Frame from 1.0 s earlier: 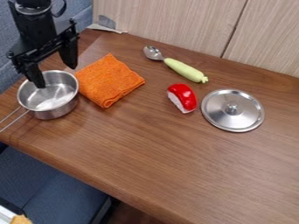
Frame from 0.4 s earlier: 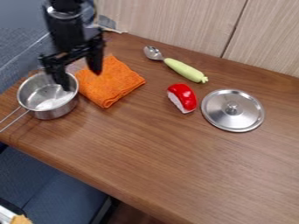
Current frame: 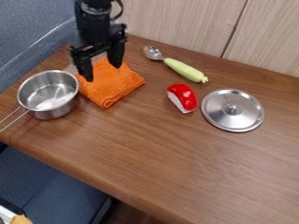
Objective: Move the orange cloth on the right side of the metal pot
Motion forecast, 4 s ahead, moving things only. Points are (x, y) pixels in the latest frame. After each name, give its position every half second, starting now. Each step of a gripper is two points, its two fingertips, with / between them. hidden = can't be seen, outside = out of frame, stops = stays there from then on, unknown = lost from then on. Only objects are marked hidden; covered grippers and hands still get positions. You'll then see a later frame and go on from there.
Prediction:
orange cloth: (108, 80) (108, 81) (106, 85) (106, 104) (110, 130) (116, 144) (120, 147) stops
metal pot: (47, 95) (47, 95) (45, 96) (41, 102) (36, 108) (32, 110) (30, 110) stops
black robot gripper: (90, 81)/(117, 68) (95, 86)/(120, 74) (96, 94)/(120, 82) (94, 112)/(121, 100) (96, 137)/(128, 126) (100, 152)/(135, 142) (102, 150)/(138, 141) (98, 132)/(136, 121) (91, 113)/(131, 99)

